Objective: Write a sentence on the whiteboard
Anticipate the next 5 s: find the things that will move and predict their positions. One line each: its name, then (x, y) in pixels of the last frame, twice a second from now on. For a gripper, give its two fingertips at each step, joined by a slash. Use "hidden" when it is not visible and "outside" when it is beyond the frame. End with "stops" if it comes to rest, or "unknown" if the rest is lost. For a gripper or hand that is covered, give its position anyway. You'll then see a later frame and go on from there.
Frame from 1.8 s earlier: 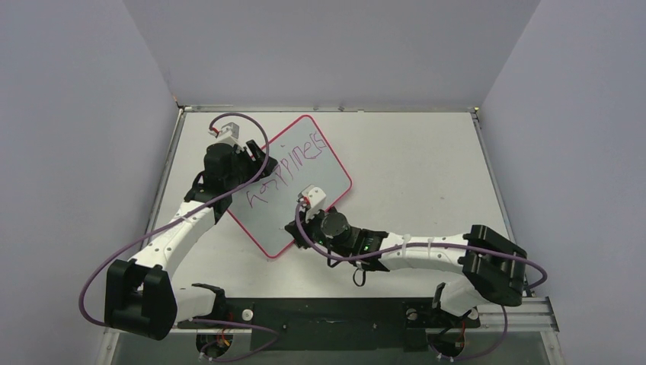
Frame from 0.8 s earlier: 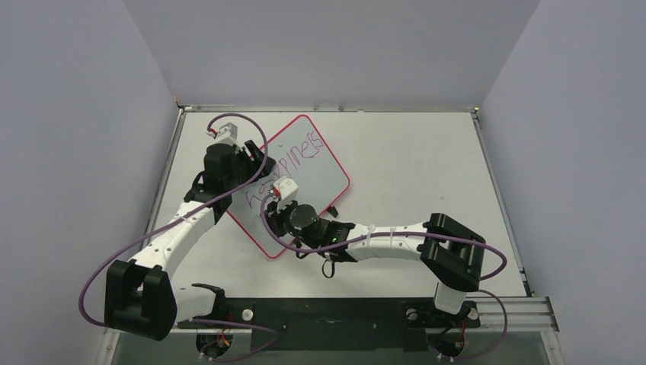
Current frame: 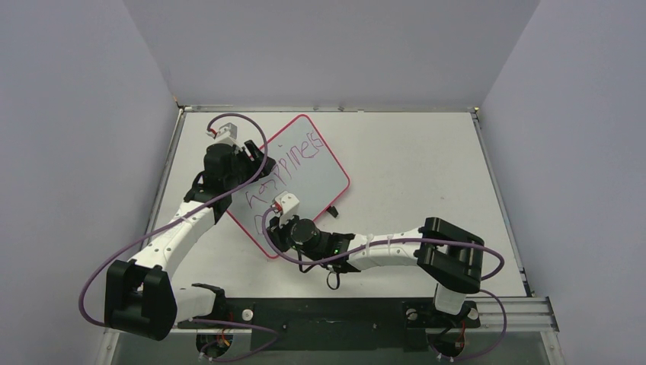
robot's right gripper: (265, 229)/(268, 227) (266, 209)/(269, 207) (266, 209)/(269, 208) (272, 235)/(274, 233) (267, 231)/(269, 229) (268, 229)/(271, 227) (277, 212)/(280, 210) (273, 204)/(276, 203) (268, 206)/(271, 204) (270, 209)/(273, 207) (277, 219)/(280, 218)

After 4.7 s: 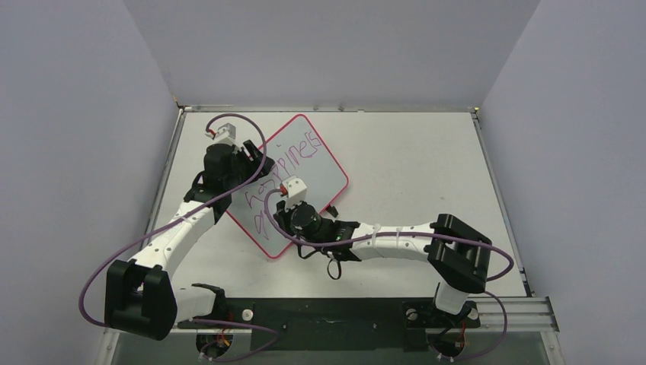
robot's right gripper: (276, 214)/(279, 212) (277, 219)/(280, 217) (272, 205)/(275, 204) (272, 204)/(275, 202) (280, 197)/(283, 196) (280, 201)/(283, 200) (280, 204)/(284, 203) (286, 205)/(289, 204) (278, 193)/(282, 192) (281, 206)/(284, 205) (293, 200)/(296, 198)

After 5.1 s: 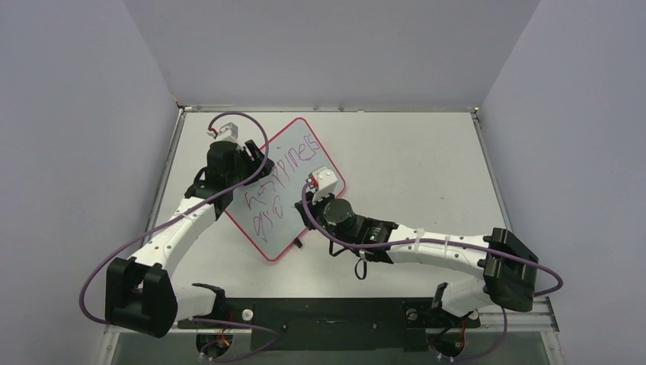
white marker with magenta tip: (304, 207) (302, 206) (298, 202) (295, 198) (294, 195) (295, 195) (300, 197) (303, 190) (305, 181) (310, 185) (320, 189)
robot's right gripper: (297, 203)/(300, 201) (305, 195)/(308, 194) (291, 192)/(293, 191) (287, 195)/(290, 193) (287, 191)/(290, 189) (288, 191)/(291, 189) (294, 193)/(297, 191) (297, 183)/(300, 181) (299, 178)/(302, 177) (306, 184)/(308, 184) (307, 173)/(310, 172)

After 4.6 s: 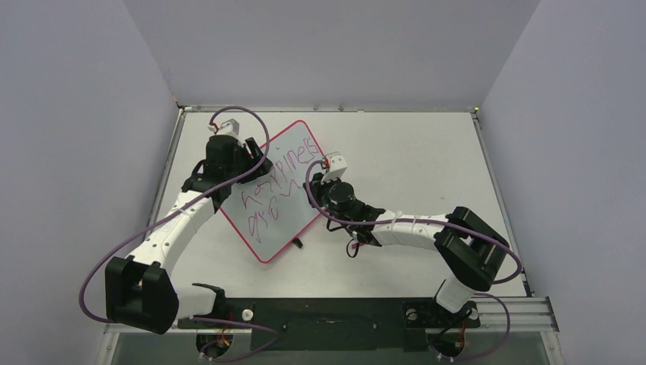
white marker with magenta tip: (311, 186) (323, 190) (330, 190) (328, 183) (327, 176) (324, 175) (323, 177) (321, 179) (323, 181) (326, 183) (319, 188)
robot's right gripper: (306, 183)/(309, 182) (308, 174)/(311, 174) (327, 187)/(330, 186) (333, 178)/(336, 178) (324, 167)/(326, 167) (316, 168)/(318, 169) (313, 168)/(315, 168) (312, 171)/(314, 171) (319, 175)/(321, 176) (319, 180)/(321, 180) (312, 184)/(314, 184)

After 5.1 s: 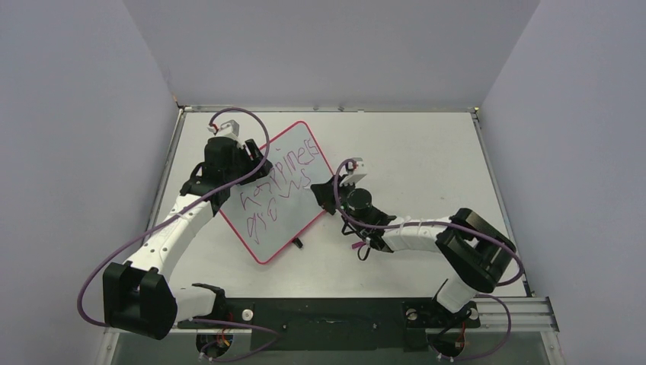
white marker with magenta tip: (320, 189) (316, 199) (309, 210) (299, 217) (295, 222) (297, 231) (299, 239) (292, 229) (299, 228) (305, 228) (303, 220)
robot's right gripper: (312, 185)/(315, 185) (310, 194)/(312, 193) (302, 207)/(304, 206) (288, 215)/(290, 213) (286, 218)/(288, 216) (289, 223)/(292, 222) (292, 238)/(294, 236) (285, 225)/(287, 223) (289, 218)/(292, 217) (299, 228)/(301, 226) (295, 218)/(298, 216)

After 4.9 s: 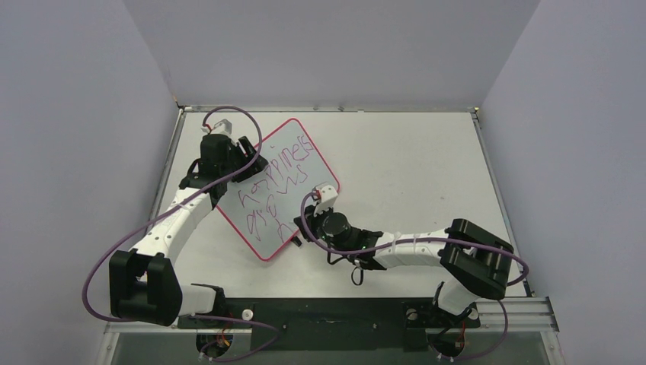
white marker with magenta tip: (303, 221) (304, 216) (308, 209) (303, 217) (303, 218) (302, 214) (308, 212) (316, 211) (313, 209) (307, 206) (306, 206)
robot's right gripper: (295, 219)/(298, 217) (295, 215)/(298, 214) (303, 206)/(305, 205) (296, 217)/(299, 216) (296, 217)/(299, 216) (297, 210)/(299, 209) (292, 225)/(295, 224) (306, 216)/(309, 215) (307, 205)/(310, 204) (297, 201)/(299, 200) (298, 202)/(300, 201)

